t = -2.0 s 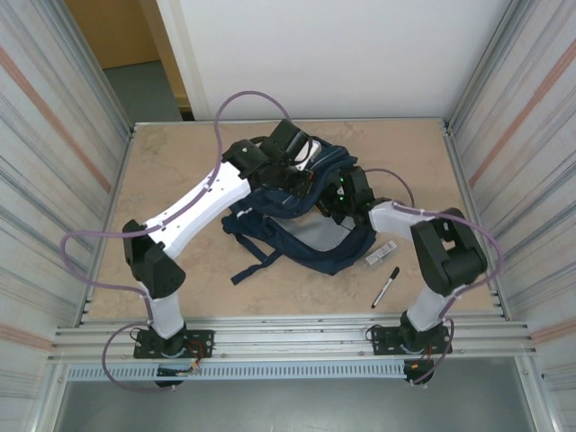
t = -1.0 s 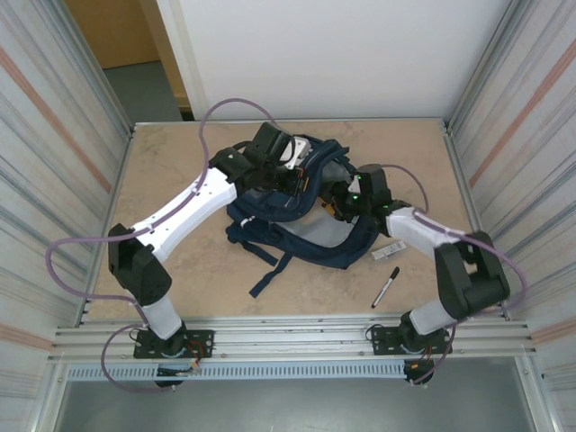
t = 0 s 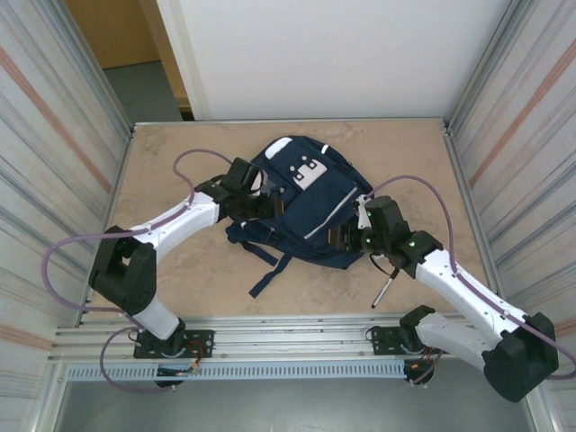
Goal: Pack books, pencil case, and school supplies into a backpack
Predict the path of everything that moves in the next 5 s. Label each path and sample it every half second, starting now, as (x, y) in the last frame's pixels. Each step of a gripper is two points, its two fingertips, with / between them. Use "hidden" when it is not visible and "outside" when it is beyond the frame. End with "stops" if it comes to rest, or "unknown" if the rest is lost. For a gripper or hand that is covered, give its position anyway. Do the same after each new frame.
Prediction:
small clear plastic case: (388, 251) hidden hidden hidden hidden hidden hidden hidden (403, 248) hidden hidden
left gripper: (280, 217)/(283, 201) (275, 228)/(284, 216) (268, 233)/(282, 220) (262, 237)/(277, 225) (268, 236)/(278, 225) (274, 234)/(280, 226) (276, 234)/(282, 227) stops
right gripper: (329, 245)/(330, 229) (326, 247)/(327, 231) (323, 248)/(323, 233) (315, 249)/(313, 234) (306, 255)/(297, 239) (297, 260)/(282, 243) (301, 249)/(287, 233) (301, 244)/(286, 227) (304, 238)/(290, 223) (302, 242)/(289, 224) (300, 245)/(288, 227)

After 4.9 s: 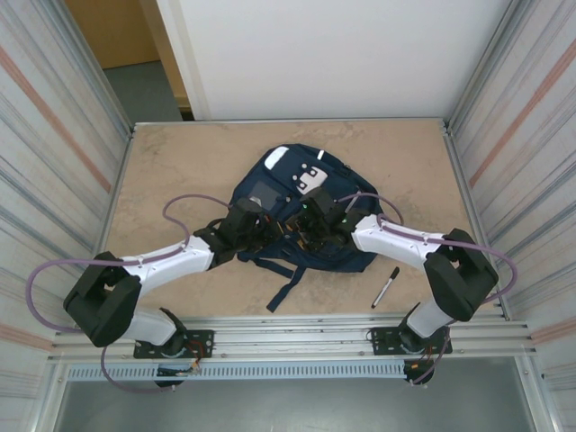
navy blue backpack: (308, 211) (307, 211) (308, 211) (309, 211) (309, 211) (308, 212) (307, 214) (306, 216) (305, 217) (301, 212) (293, 203)
left gripper: (277, 237)/(283, 229) (277, 239)/(283, 232) (277, 235)/(283, 228) (269, 235)/(278, 224) (262, 237)/(275, 225) (262, 235)/(273, 225) (264, 232)/(272, 223) (265, 229)/(270, 221) (264, 230)/(268, 222) (255, 225)/(261, 217) (245, 208)/(253, 203)
right gripper: (301, 245)/(287, 226) (300, 247)/(290, 231) (301, 239)/(293, 228) (294, 231)/(289, 218) (298, 243)/(291, 230) (298, 248)/(290, 235) (295, 250)/(289, 237) (292, 252)/(287, 239) (289, 254)/(286, 243) (286, 257)/(285, 247) (281, 255)/(281, 246)

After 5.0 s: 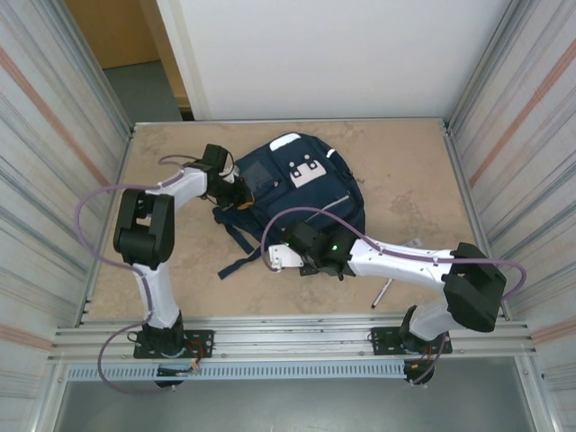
left gripper: (245, 208)/(253, 203) (230, 226)/(245, 212) (256, 239)/(275, 226) (258, 242)/(273, 229) (251, 237)/(267, 224) (248, 237)/(264, 221) (247, 237)/(262, 221) (248, 238)/(264, 221) (245, 240)/(260, 222) (234, 227)/(246, 215) (224, 215)/(238, 200)
right gripper: (281, 255)/(281, 246) (261, 243)/(261, 230) (316, 249)/(311, 234) (310, 251)/(304, 235) (297, 250)/(294, 235) (276, 252)/(277, 238) (251, 244)/(256, 231) (240, 243)/(246, 230) (247, 244)/(252, 231) (296, 246)/(297, 233) (297, 243)/(295, 228)

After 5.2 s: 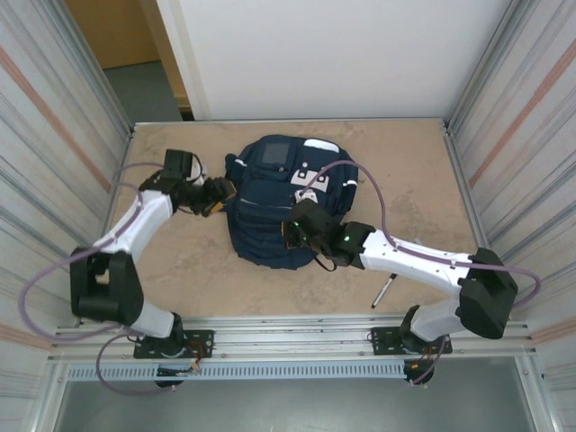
navy blue backpack: (287, 199) (285, 200) (281, 199) (278, 199) (275, 200) (274, 203) (274, 203) (278, 199) stops
left gripper: (220, 211)/(237, 193) (248, 239)/(267, 221) (237, 237)/(252, 221) (230, 235)/(242, 222) (227, 235)/(240, 223) (217, 238)/(238, 219) (227, 227)/(246, 211) (235, 220)/(248, 209) stops
right gripper: (284, 241)/(283, 224) (272, 245)/(268, 227) (293, 240)/(291, 223) (313, 228)/(312, 214) (326, 214)/(327, 201) (334, 210)/(336, 195) (328, 232)/(327, 216) (317, 249)/(312, 235) (301, 242)/(296, 230) (296, 242)/(290, 231) (295, 249)/(288, 238)

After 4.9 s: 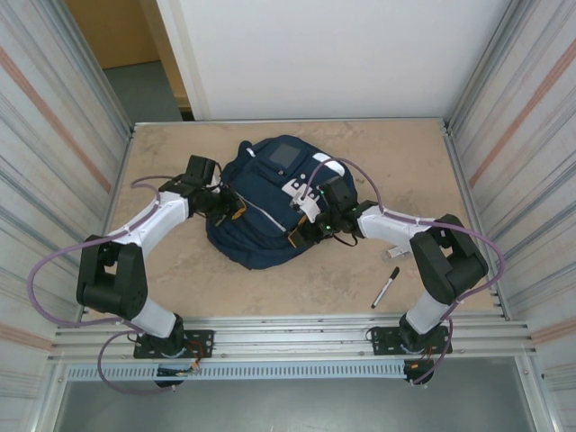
navy blue backpack: (279, 201) (279, 201) (282, 204) (286, 208) (289, 209) (289, 209) (289, 209) (289, 208) (293, 212) (299, 212) (300, 209)
left gripper: (237, 218)/(246, 209) (237, 219)/(245, 210) (237, 219)/(245, 210) (237, 225)/(249, 211) (241, 239)/(256, 223) (264, 258)/(268, 246) (265, 255)/(270, 246) (270, 250)/(273, 241) (261, 246)/(261, 236) (242, 240)/(242, 231) (261, 243)/(263, 234)
right gripper: (295, 247)/(289, 237) (293, 253)/(286, 243) (277, 263)/(270, 253) (267, 280)/(258, 268) (296, 263)/(291, 247) (284, 267)/(282, 230) (280, 257)/(279, 237) (282, 249)/(281, 237) (292, 247)/(290, 236) (302, 246)/(299, 238) (302, 242)/(299, 234)

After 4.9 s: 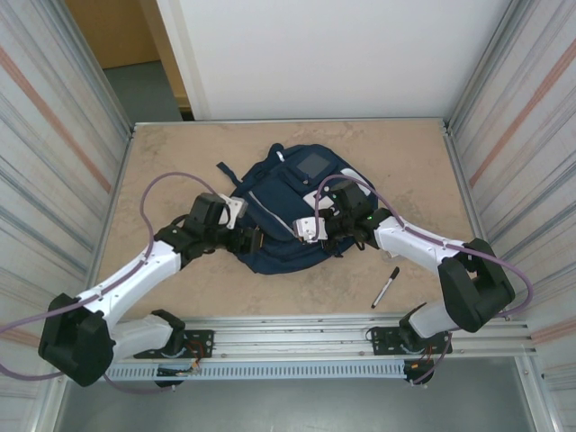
navy blue backpack: (301, 209) (299, 209) (299, 209) (300, 210) (302, 212) (303, 214) (289, 214) (280, 211) (282, 215) (284, 219) (288, 220)
left gripper: (261, 245)/(263, 236) (260, 236)/(264, 226) (261, 238)/(265, 228) (263, 240)/(266, 230) (265, 242)/(268, 233) (267, 244)/(269, 235) (240, 233)/(240, 224) (267, 250)/(267, 239) (267, 245)/(267, 235) (245, 236)/(244, 227) (237, 232)/(236, 222)
right gripper: (302, 242)/(299, 234) (302, 242)/(299, 234) (304, 244)/(299, 235) (302, 246)/(296, 237) (293, 250)/(288, 241) (284, 253)/(279, 244) (287, 236)/(286, 227) (292, 234)/(291, 226) (288, 240)/(287, 232) (286, 246)/(285, 237) (282, 250)/(281, 241)

